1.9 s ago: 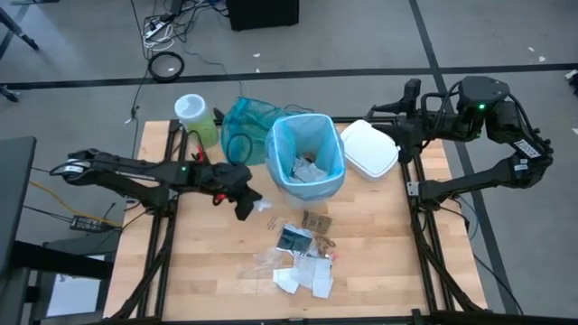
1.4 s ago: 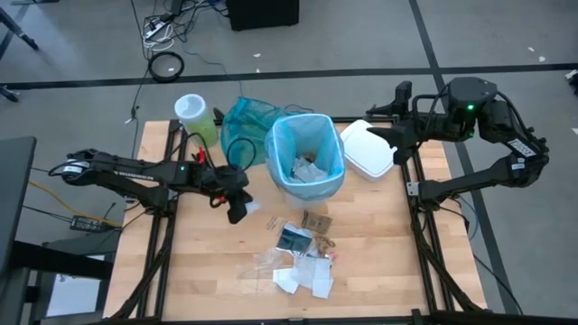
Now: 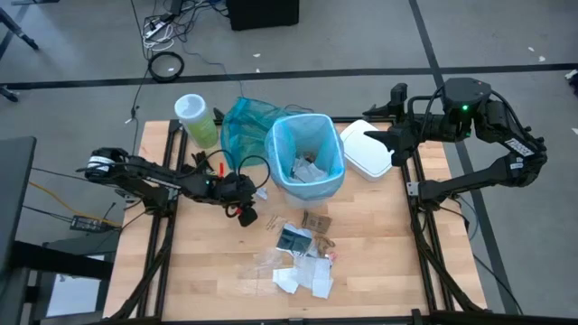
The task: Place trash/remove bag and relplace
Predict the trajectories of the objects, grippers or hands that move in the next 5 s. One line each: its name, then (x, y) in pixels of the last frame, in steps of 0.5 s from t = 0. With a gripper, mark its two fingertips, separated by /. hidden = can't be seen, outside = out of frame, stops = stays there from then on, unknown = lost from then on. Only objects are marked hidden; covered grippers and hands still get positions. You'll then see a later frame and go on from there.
small white paper scrap: (261, 192) (263, 189) (263, 188) (263, 188) (263, 188) (263, 188) (263, 188) (263, 188) (262, 189) (261, 189) (265, 179)
robot's left gripper: (253, 199)/(255, 203) (256, 209)/(256, 209) (266, 213)/(266, 213) (265, 177)/(265, 177) (285, 141)/(285, 142) (296, 142)/(298, 149) (259, 155)/(261, 161) (258, 177)/(259, 182) (264, 182)/(266, 187) (264, 190)/(266, 193) (266, 194)/(266, 194)
robot's right gripper: (364, 126)/(367, 112) (364, 126)/(367, 112) (364, 126)/(367, 112) (364, 127)/(367, 112) (365, 128)/(368, 114) (365, 128)/(368, 114) (365, 130)/(368, 115) (365, 131)/(369, 116) (361, 132)/(365, 118) stops

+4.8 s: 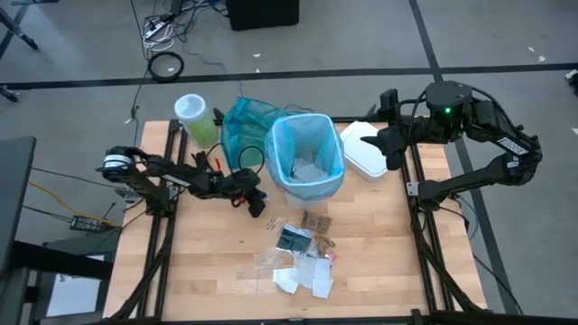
small white paper scrap: (261, 190) (270, 162) (280, 135) (299, 142) (302, 164) stops
robot's left gripper: (267, 196)/(267, 196) (270, 180)/(270, 180) (278, 133)/(278, 133) (298, 138)/(298, 139) (292, 136)/(295, 142) (268, 147)/(268, 147) (273, 169)/(274, 169) (270, 182)/(270, 182) (271, 180)/(271, 180) (268, 197)/(268, 198) (275, 191)/(275, 191)

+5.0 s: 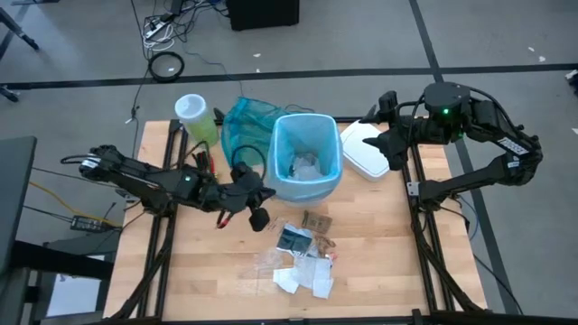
clear printed plastic wrapper: (275, 223) (275, 223) (275, 223) (275, 223) (275, 223) (279, 225) (276, 225) (277, 206) (282, 159) (295, 149) (303, 165)
robot's left gripper: (275, 191)/(275, 191) (275, 202)/(275, 203) (269, 214)/(269, 215) (271, 215)/(273, 219) (278, 222)/(280, 228) (278, 228)/(278, 228) (274, 224)/(274, 224) (271, 204)/(271, 204) (274, 151)/(274, 151) (288, 145)/(289, 146) (285, 162)/(285, 167)

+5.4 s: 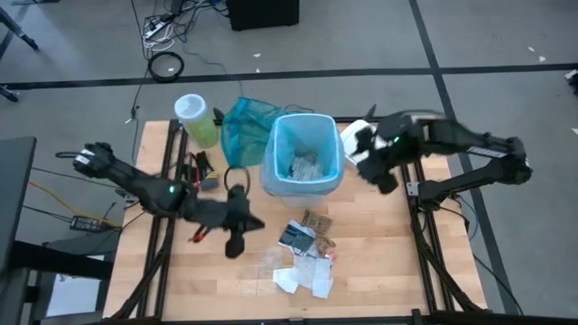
brown cardboard piece: (316, 222) (316, 222) (316, 222) (315, 222) (313, 221) (312, 221) (313, 219) (315, 223) (322, 211) (328, 206) (332, 192)
robot's left gripper: (264, 225)/(265, 227) (259, 242)/(260, 244) (261, 225)/(262, 226) (262, 222)/(263, 223) (261, 221)/(262, 223) (260, 220)/(261, 222) (260, 219)/(260, 221) (259, 219)/(260, 220) (259, 213)/(260, 215) (271, 188)/(272, 190) (271, 178)/(272, 179)
robot's right gripper: (348, 172)/(352, 158) (343, 222)/(346, 211) (339, 232)/(340, 219) (329, 235)/(330, 221) (326, 232)/(327, 218) (320, 230)/(319, 216) (316, 225)/(317, 218) (318, 226)/(318, 226) (334, 214)/(334, 214) (343, 205)/(343, 205) (345, 210)/(345, 210)

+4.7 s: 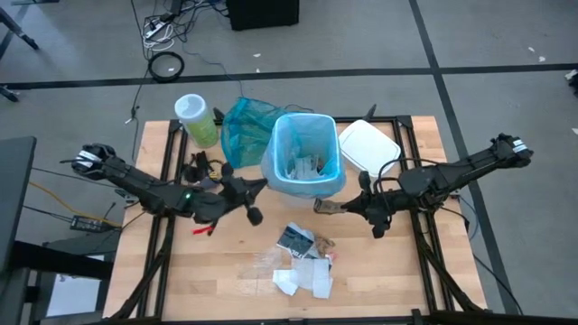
brown cardboard piece: (330, 207) (334, 183) (338, 159) (324, 161) (305, 170) stops
crumpled brown and pink scrap: (325, 246) (325, 246) (325, 246) (325, 246) (325, 246) (325, 246) (325, 246) (325, 245) (325, 243) (324, 240) (322, 179)
robot's left gripper: (268, 180)/(269, 182) (283, 190)/(284, 191) (286, 200)/(287, 201) (277, 199)/(277, 199) (271, 209)/(271, 210) (256, 224)/(256, 225) (256, 223)/(256, 224) (256, 222)/(256, 223) (254, 220)/(254, 220) (257, 204)/(257, 204) (257, 198)/(257, 199)
robot's right gripper: (343, 207)/(343, 207) (350, 211)/(350, 211) (358, 169)/(358, 169) (346, 156)/(347, 151) (347, 197)/(341, 181) (352, 256)/(351, 244) (328, 254)/(328, 242) (316, 253)/(318, 242) (324, 246)/(324, 245) (321, 239)/(321, 239) (328, 153)/(328, 153)

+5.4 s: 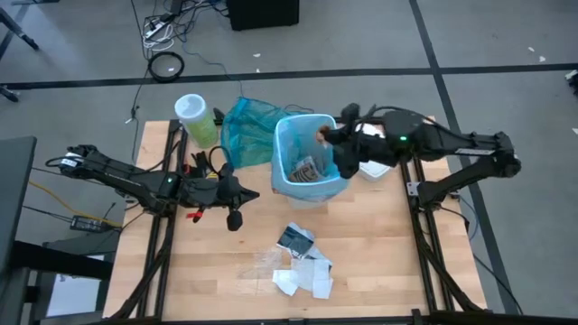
crumpled brown and pink scrap: (322, 135) (312, 165) (309, 171) (309, 171) (309, 171) (309, 171) (309, 171) (309, 171) (308, 171) (306, 171) (303, 173)
dark and white packet: (295, 240) (295, 240) (295, 240) (295, 240) (295, 240) (295, 240) (296, 240) (297, 241) (295, 244) (298, 231) (299, 228)
robot's left gripper: (260, 195)/(260, 195) (260, 199)/(260, 202) (261, 202)/(261, 206) (261, 205)/(262, 209) (263, 209)/(263, 212) (263, 211)/(263, 214) (262, 211)/(262, 214) (261, 209)/(261, 213) (260, 207)/(261, 211) stops
robot's right gripper: (322, 131)/(322, 131) (311, 143)/(317, 129) (348, 206)/(348, 192) (337, 241)/(338, 226) (320, 244)/(324, 233) (313, 233)/(320, 228) (304, 234)/(311, 230) (304, 236)/(308, 234) (299, 236)/(299, 236) (290, 209)/(290, 209) (294, 207)/(294, 207)

